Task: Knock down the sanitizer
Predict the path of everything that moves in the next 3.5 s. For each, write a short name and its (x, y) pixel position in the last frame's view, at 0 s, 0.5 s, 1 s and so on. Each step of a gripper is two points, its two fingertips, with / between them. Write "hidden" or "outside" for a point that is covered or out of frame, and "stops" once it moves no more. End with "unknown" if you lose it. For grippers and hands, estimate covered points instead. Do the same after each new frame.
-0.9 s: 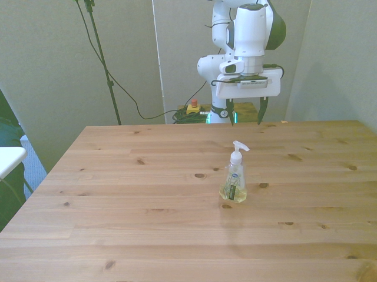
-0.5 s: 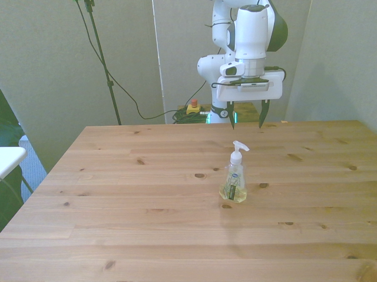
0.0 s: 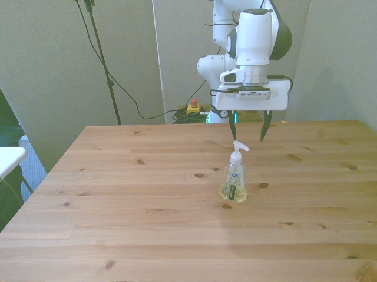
clear sanitizer pump bottle: (234, 176) (234, 176) (234, 176) (234, 177) (217, 230) stops
robot gripper: (235, 142)/(262, 142) (243, 152)/(259, 153) (252, 160)/(256, 160) (243, 167)/(246, 167) (213, 176)/(216, 176) (219, 169)/(222, 169) (225, 162)/(230, 163) (228, 152)/(246, 153)

